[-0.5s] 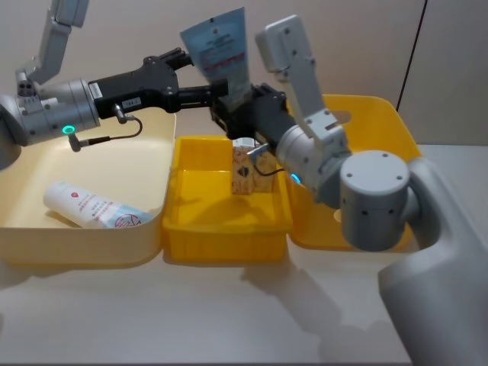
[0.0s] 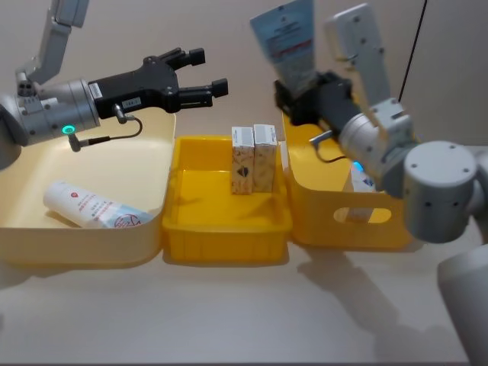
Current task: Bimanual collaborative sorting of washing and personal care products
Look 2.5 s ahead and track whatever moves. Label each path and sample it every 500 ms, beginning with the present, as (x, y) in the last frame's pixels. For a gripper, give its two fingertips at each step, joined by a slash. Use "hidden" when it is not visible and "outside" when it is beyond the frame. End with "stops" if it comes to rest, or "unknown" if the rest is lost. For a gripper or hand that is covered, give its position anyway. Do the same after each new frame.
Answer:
light blue and white tube: (292, 57) (361, 9) (371, 9) (352, 35) (333, 70) (314, 128)
robot's right gripper: (287, 80)/(316, 67) (349, 28)/(379, 15) (359, 26)/(387, 13) (347, 53)/(372, 40) (327, 92)/(354, 78) (307, 136)/(340, 117)

